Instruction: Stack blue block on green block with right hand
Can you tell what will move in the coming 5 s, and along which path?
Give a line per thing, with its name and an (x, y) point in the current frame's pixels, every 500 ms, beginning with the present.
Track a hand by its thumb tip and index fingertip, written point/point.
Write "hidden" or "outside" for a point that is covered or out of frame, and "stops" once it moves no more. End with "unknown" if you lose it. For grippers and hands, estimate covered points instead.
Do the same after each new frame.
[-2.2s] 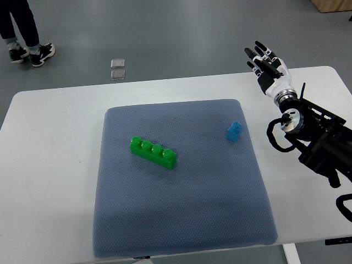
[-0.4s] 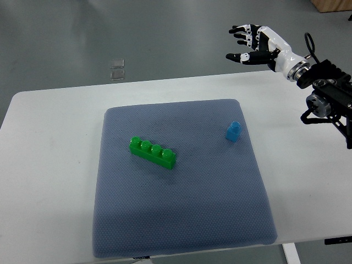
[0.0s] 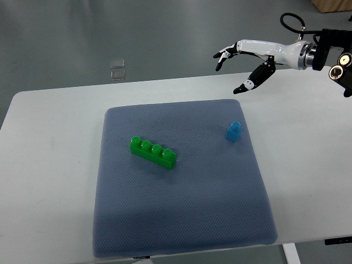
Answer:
small blue block: (234, 132) (234, 132) (234, 132) (234, 132) (234, 132) (234, 132) (234, 132) (233, 132) (228, 130) (207, 129) (186, 128)
white and black robot hand: (234, 92)/(217, 70) (244, 123)/(221, 111) (245, 129)/(223, 117) (245, 133)/(224, 122) (244, 137)/(223, 126) (244, 138)/(224, 127) (242, 136)/(223, 127) (240, 134)/(224, 128) (234, 132)/(220, 128) (213, 130)/(199, 127) (192, 129)/(177, 126)

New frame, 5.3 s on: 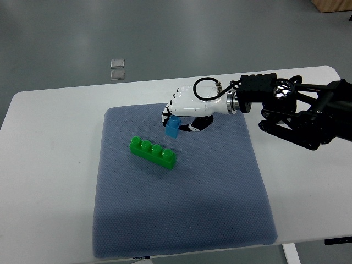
small blue block: (173, 127) (159, 138) (153, 143) (154, 144) (156, 143) (156, 145) (157, 148) stops
white and black robot hand: (180, 128)/(164, 125) (166, 137)/(150, 135) (159, 142)/(144, 141) (160, 143)/(145, 142) (162, 142)/(147, 141) (163, 144)/(148, 143) (163, 147)/(148, 146) (162, 149)/(147, 148) (163, 149)/(148, 149) (167, 147)/(149, 144) (174, 143)/(151, 138)

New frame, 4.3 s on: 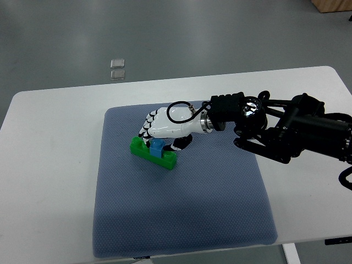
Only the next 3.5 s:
white and black robot hand: (164, 148)/(148, 147) (171, 144)/(150, 140) (179, 139)/(155, 132) (180, 114)/(157, 101) (184, 74)/(175, 48) (204, 60)/(206, 40) (223, 56)/(233, 45) (227, 65)/(235, 56)

